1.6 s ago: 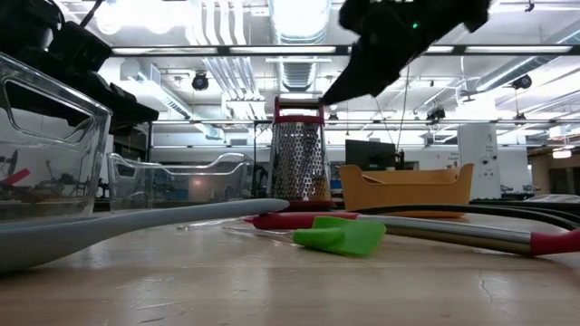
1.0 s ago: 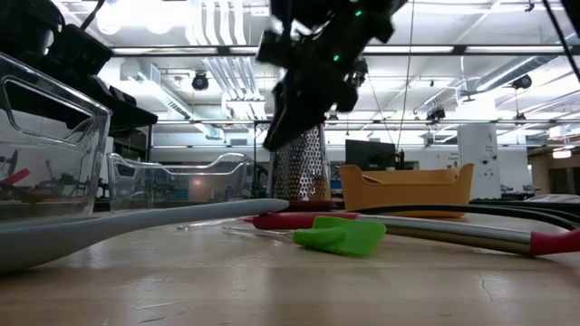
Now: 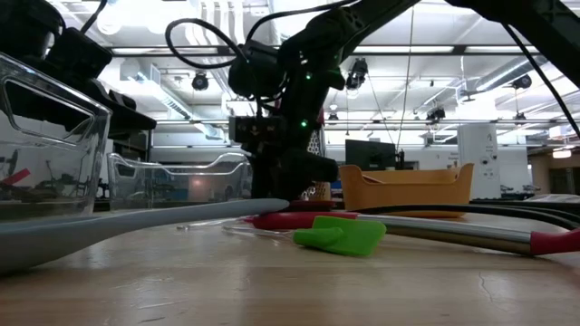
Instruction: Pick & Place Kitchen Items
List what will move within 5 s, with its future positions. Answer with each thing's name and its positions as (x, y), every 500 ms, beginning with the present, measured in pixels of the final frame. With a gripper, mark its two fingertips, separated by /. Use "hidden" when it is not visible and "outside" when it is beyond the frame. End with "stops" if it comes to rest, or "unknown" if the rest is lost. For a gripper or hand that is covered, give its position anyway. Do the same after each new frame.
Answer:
pink spatula with clear handle: (234, 222) (235, 221) (235, 219) (233, 220) (232, 220) (232, 220) (233, 220) (234, 220) (242, 222) stops
robot's right gripper: (270, 223)/(256, 212) (273, 232)/(262, 226) (268, 224)/(267, 223) (256, 196)/(255, 196) (252, 202)/(243, 198) (260, 229)/(250, 222) (272, 241)/(266, 239) (268, 237)/(266, 236) (270, 204)/(269, 204) (299, 211)/(295, 210) (308, 221)/(290, 216)

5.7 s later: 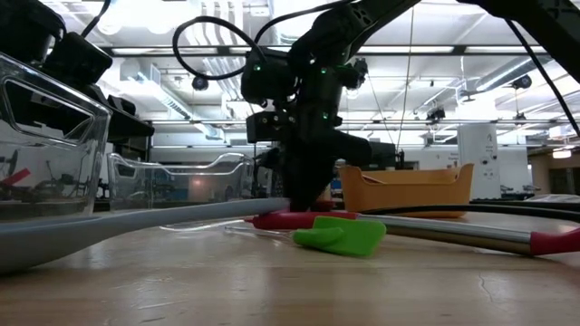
pink spatula with clear handle: (237, 222) (237, 202) (237, 162) (220, 134) (204, 158) (198, 199) stops
robot's right gripper: (295, 240)/(293, 239) (285, 193)/(284, 193) (277, 169)/(277, 169) (238, 123)/(238, 123) (223, 146)/(226, 146) (222, 125)/(228, 129) (267, 45)/(267, 45) (371, 18)/(371, 18) (417, 81)/(417, 81) (439, 70)/(439, 70) (453, 60)/(453, 60)

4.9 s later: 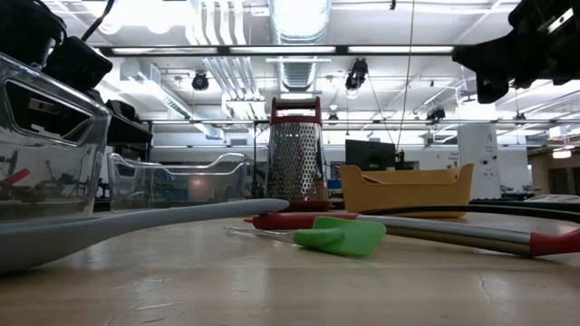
robot's left gripper: (149, 140)/(148, 139) (149, 140)/(148, 139) (149, 140)/(148, 140) (150, 139)/(148, 139) (167, 26)/(168, 24) (247, 24)/(250, 19) (292, 115)/(301, 111) (279, 170)/(281, 174) (274, 201)/(272, 208) (277, 201)/(273, 207) (284, 199)/(280, 204)
robot's right gripper: (452, 59)/(452, 59) (460, 64)/(460, 64) (461, 73)/(461, 73) stops

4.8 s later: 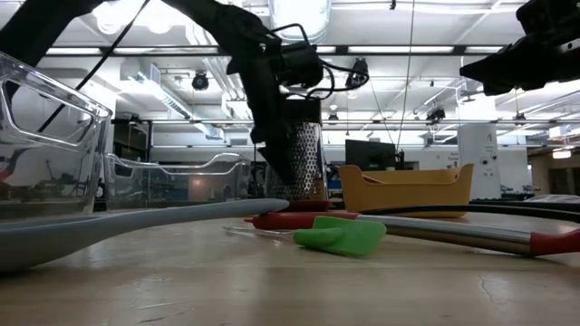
yellow spatula with clear handle: (292, 217) (292, 217) (292, 217) (292, 217) (292, 217) (284, 206) (284, 208) (289, 213) (285, 191) (263, 132) (205, 142)
robot's left gripper: (292, 181)/(290, 186) (281, 217)/(276, 223) (280, 223)/(279, 224) (278, 211)/(278, 211) (264, 194)/(260, 195) (260, 206)/(247, 210) (254, 221)/(240, 226) (256, 225)/(254, 226) (248, 195)/(247, 195) (233, 128)/(233, 129) (169, 140)/(168, 141)

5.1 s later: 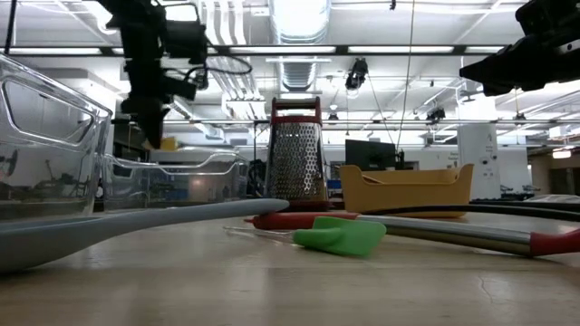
yellow spatula with clear handle: (191, 148) (185, 169) (185, 173) (187, 194) (188, 206) stops
robot's left gripper: (159, 147)/(158, 148) (151, 166)/(150, 168) (154, 162)/(153, 166) (185, 140)/(183, 145) (260, 122)/(255, 124) (314, 158)/(305, 163) (331, 201)/(313, 209) (336, 217)/(317, 227) (315, 230)/(302, 234) (313, 228)/(306, 230) (311, 215)/(311, 215)

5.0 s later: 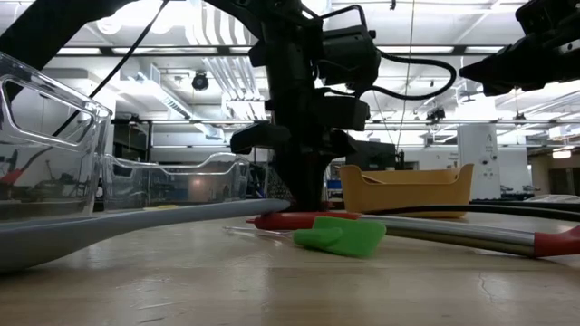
orange spatula with clear handle: hidden hidden hidden hidden (364, 206) hidden hidden hidden (368, 212) (357, 199) (349, 190)
robot's left gripper: (311, 215)/(311, 215) (323, 206)/(309, 209) (324, 227)/(304, 232) (317, 237)/(312, 239) (325, 194)/(323, 194) (326, 163)/(324, 163) (341, 187)/(330, 189) (328, 221)/(318, 226) (318, 241)/(317, 241) (301, 195)/(299, 194) (312, 183)/(311, 183)

